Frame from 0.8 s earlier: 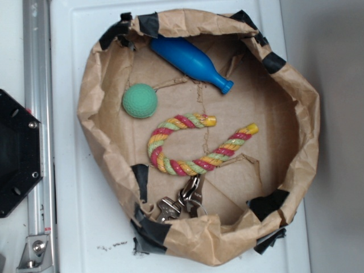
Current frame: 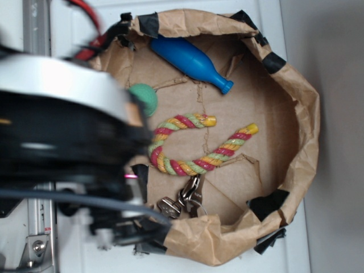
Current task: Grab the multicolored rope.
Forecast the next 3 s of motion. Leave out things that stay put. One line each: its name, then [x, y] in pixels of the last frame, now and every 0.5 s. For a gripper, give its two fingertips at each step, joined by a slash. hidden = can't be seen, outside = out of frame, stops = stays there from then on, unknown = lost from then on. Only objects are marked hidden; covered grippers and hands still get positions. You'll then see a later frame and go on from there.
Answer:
multicolored twisted rope: [195, 147] [195, 147] [195, 147] [195, 147] [198, 148] [208, 141] [208, 136]
black robot gripper: [117, 117]/[117, 173] [143, 115]/[143, 170] [179, 114]/[180, 166] [222, 117]/[225, 164] [232, 129]/[238, 154] [245, 125]/[252, 140] [246, 116]/[253, 133]

